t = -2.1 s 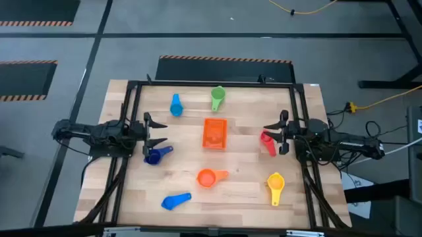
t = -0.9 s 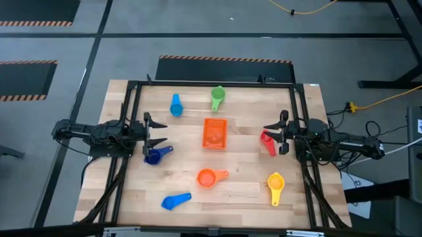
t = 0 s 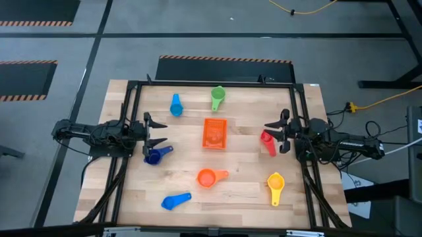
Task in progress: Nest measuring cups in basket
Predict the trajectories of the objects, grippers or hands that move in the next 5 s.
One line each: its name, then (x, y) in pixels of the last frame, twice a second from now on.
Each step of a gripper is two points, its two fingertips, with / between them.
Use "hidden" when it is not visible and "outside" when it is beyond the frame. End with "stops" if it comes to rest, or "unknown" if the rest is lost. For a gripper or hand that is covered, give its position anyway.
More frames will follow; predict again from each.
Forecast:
orange measuring cup: (211, 177) (211, 177) (211, 177) (211, 177) (211, 177) (211, 177) (211, 177) (211, 178) (218, 179) (233, 168) (246, 140)
robot's right gripper: (265, 130)/(265, 125) (278, 120)/(278, 114) (255, 127)/(252, 118) (217, 147)/(214, 138) (199, 168)/(195, 159) (200, 177)/(196, 169) (201, 177)/(197, 169) (202, 174)/(201, 171) (207, 175)/(207, 175) (230, 162)/(230, 162) (253, 128)/(254, 127)

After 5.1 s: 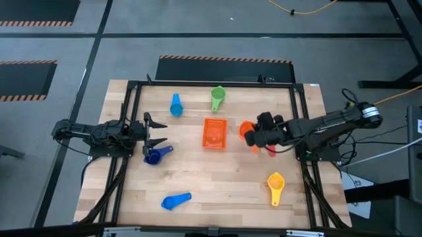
robot's right gripper: (253, 125)/(253, 125) (250, 124)/(250, 124) (248, 126)/(248, 126) (248, 126)/(249, 126) (247, 127)/(248, 127) (248, 127)/(249, 127) (247, 127)/(248, 127) (246, 129)/(250, 128) (245, 127)/(250, 125) (247, 118)/(252, 116) (237, 98)/(242, 94)

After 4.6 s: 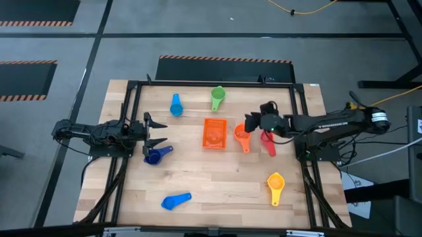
green measuring cup: (218, 97) (218, 97) (218, 97) (218, 97) (218, 97) (218, 97) (218, 98) (219, 97) (232, 104) (248, 129) (244, 134)
robot's right gripper: (246, 114)/(251, 113) (238, 94)/(243, 90) (232, 80)/(237, 78) (217, 79)/(222, 77) (220, 84)/(226, 82) (221, 91)/(226, 89) (223, 92)/(224, 92) (224, 88)/(224, 88) (236, 93)/(236, 93) (259, 123)/(259, 123) (246, 124)/(246, 123)

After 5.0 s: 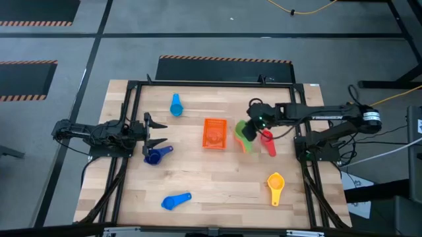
robot's left gripper: (168, 128)/(168, 139) (168, 128)/(167, 139) (168, 128)/(167, 139) (168, 128)/(167, 139) (165, 125)/(164, 136) (164, 125)/(163, 135) (153, 139)/(157, 147) (143, 145)/(150, 152) (142, 146)/(149, 153) (145, 147)/(152, 154) (146, 148)/(152, 154)
robot's right gripper: (246, 124)/(246, 123) (247, 122)/(247, 122) (247, 125)/(247, 124) (246, 126)/(248, 123) (245, 129)/(248, 126) (247, 137)/(249, 133) stops

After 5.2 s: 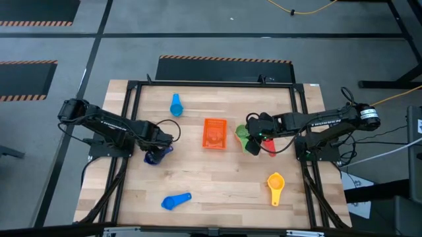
dark blue measuring cup: (157, 155) (164, 155) (184, 160) (203, 168) (215, 177) stops
robot's left gripper: (147, 149)/(151, 153) (160, 152)/(160, 152) (187, 157)/(187, 158) (204, 164)/(204, 165) (214, 169)/(214, 169) (214, 165)/(214, 166) (217, 164)/(215, 168) (217, 166)/(215, 171) (194, 166)/(193, 171) (177, 163)/(176, 168) (172, 168)/(171, 173)
robot's right gripper: (247, 138)/(249, 133) (247, 138)/(249, 133) (247, 138)/(249, 133) (247, 139)/(249, 135) (252, 149)/(253, 145) (252, 150)/(253, 145) (251, 149)/(252, 145) (237, 147)/(238, 143) (225, 152)/(224, 147) (208, 167)/(206, 161) (204, 181)/(200, 176)

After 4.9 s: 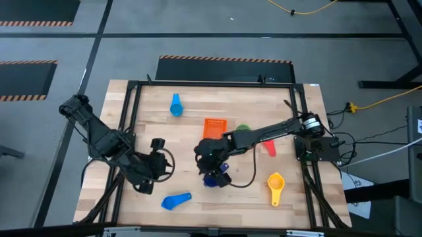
dark blue measuring cup: (215, 176) (215, 176) (215, 176) (215, 176) (217, 175) (233, 172) (251, 162) (258, 144) (249, 128) (248, 131) (247, 133)
robot's left gripper: (172, 167)/(171, 172) (171, 169)/(170, 174) (171, 169)/(170, 174) (171, 169)/(170, 174) (171, 169)/(170, 174) (174, 163)/(173, 168) (186, 163)/(185, 168) (194, 159)/(193, 163) (197, 150)/(197, 155) stops
robot's right gripper: (204, 180)/(200, 175) (204, 179)/(200, 175) (207, 178)/(204, 174) (209, 176)/(206, 172) (209, 174)/(209, 174) (223, 171)/(223, 171) (245, 158)/(245, 158) (256, 134)/(256, 133) (250, 122)/(250, 122) (252, 126)/(252, 126) (250, 127)/(252, 126)

